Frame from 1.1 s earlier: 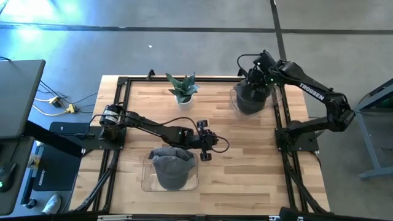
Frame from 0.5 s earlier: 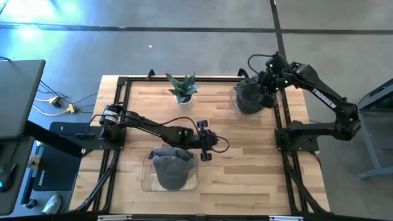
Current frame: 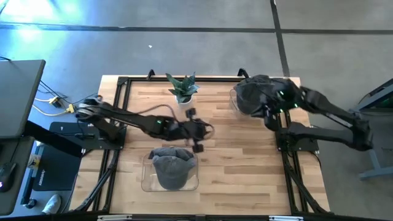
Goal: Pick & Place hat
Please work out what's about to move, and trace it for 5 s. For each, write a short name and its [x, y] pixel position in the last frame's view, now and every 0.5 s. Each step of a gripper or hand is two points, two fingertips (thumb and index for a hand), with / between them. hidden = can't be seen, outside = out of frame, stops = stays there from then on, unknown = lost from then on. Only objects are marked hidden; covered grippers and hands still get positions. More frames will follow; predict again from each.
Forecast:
robot's left gripper: [211, 126]/[212, 131] [187, 115]/[188, 119] [168, 119]/[168, 119] [162, 121]/[162, 121] [159, 124]/[159, 124] [158, 129]/[158, 129] [155, 125]/[155, 125] stops
robot's right gripper: [251, 115]/[251, 112] [253, 129]/[253, 129] [250, 138]/[250, 138] [245, 128]/[245, 128] [245, 125]/[245, 125] [245, 129]/[245, 129] [245, 130]/[245, 130] [245, 130]/[245, 129] [245, 124]/[245, 124] stops

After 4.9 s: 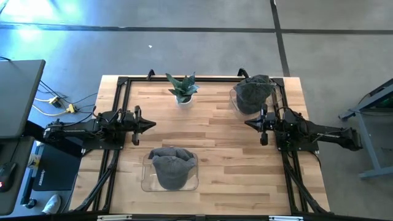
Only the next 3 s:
human hand: outside outside outside outside [20, 212]/[5, 207] [18, 198]/[4, 194] [13, 176]/[1, 171]

